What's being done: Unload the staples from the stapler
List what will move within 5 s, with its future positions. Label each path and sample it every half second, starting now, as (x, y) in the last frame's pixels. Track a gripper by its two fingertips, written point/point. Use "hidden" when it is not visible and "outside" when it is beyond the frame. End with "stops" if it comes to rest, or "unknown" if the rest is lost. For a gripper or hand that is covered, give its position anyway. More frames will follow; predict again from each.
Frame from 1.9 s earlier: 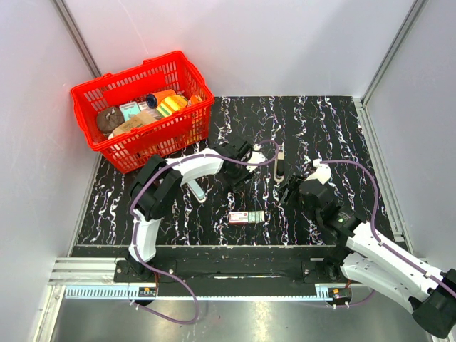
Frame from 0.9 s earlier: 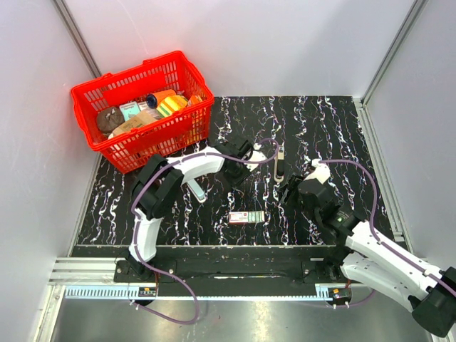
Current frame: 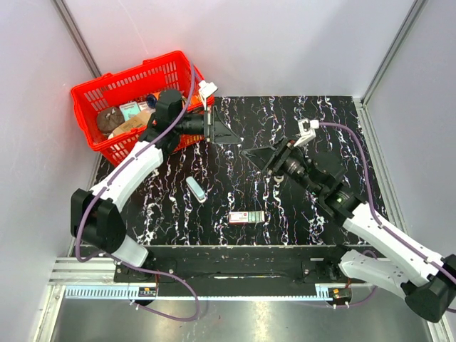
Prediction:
small strip of metal staples: (242, 140) (236, 135) (235, 136) (234, 138) (243, 165) hidden hidden hidden hidden hidden hidden
left gripper: (241, 142)/(241, 140) (235, 138)/(235, 135) (234, 138)/(234, 135) (234, 139)/(234, 137) (217, 133)/(217, 130) (201, 151)/(202, 148) (198, 161)/(200, 158) (198, 167)/(199, 164) stops
right gripper: (242, 153)/(242, 151) (232, 149)/(233, 147) (231, 145)/(233, 142) (231, 144)/(232, 142) (242, 170)/(243, 167) (255, 207)/(255, 204) (255, 215)/(255, 213) stops

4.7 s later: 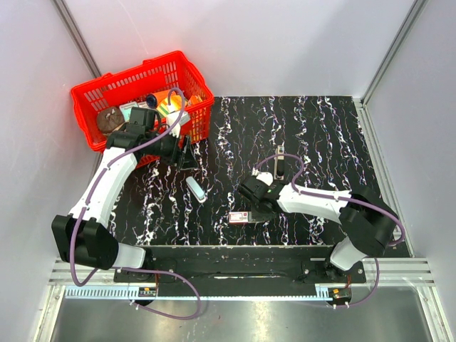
red and white staple box: (247, 217) (247, 217) (247, 217) (247, 217) (247, 217) (245, 218) (244, 218) (242, 219) (239, 219) (236, 219) (234, 220)
left gripper: (197, 168)/(199, 165) (198, 169)/(199, 166) (199, 170)/(200, 167) (202, 205)/(212, 203) (211, 211)/(223, 207) (214, 216)/(227, 211) (216, 219)/(230, 213) (217, 219)/(230, 212) (217, 218)/(230, 212) (218, 216)/(231, 211) (214, 210)/(227, 204)
right gripper: (254, 218)/(254, 215) (254, 219)/(254, 215) (254, 219)/(254, 214) (273, 214)/(272, 211) (265, 215)/(265, 212) (263, 216)/(263, 214) (261, 217)/(261, 215) (259, 218)/(259, 215) (253, 219)/(253, 216) (248, 218)/(248, 216) (250, 216)/(250, 213)

